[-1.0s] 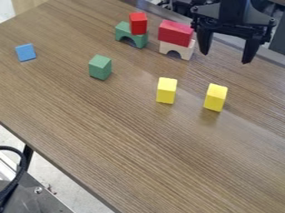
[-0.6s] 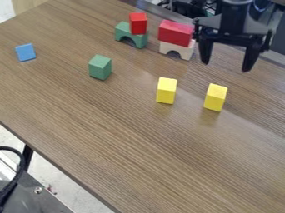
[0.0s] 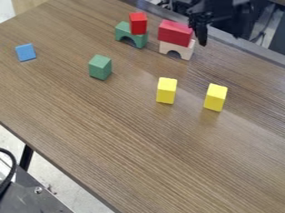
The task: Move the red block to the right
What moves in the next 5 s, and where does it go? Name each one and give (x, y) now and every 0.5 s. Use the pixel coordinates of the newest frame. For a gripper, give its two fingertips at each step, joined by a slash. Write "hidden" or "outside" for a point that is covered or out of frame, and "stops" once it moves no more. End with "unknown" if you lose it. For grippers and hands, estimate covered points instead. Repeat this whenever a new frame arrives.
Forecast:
red rectangular block: (176, 33) (176, 33) (176, 33) (176, 33) (176, 33) (176, 33) (176, 31) (184, 27) (220, 25) (246, 66) (246, 86)
black robot gripper: (203, 46)/(236, 38) (191, 24)/(218, 12) (180, 28)/(204, 18) (173, 29)/(194, 18) (172, 30)/(188, 16) (171, 36)/(185, 20) (171, 39)/(184, 25) (176, 36)/(189, 27) (206, 32)/(229, 26) (231, 71)/(259, 65) (228, 91)/(259, 89)

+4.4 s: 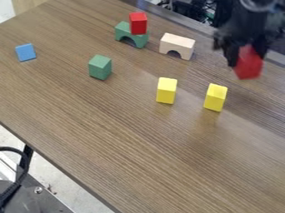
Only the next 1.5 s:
red rectangular block: (246, 61) (246, 82) (245, 103) (245, 124)
black robot gripper: (232, 67)/(259, 60) (229, 87)/(259, 84) (225, 106)/(259, 108) (222, 126)/(259, 132)

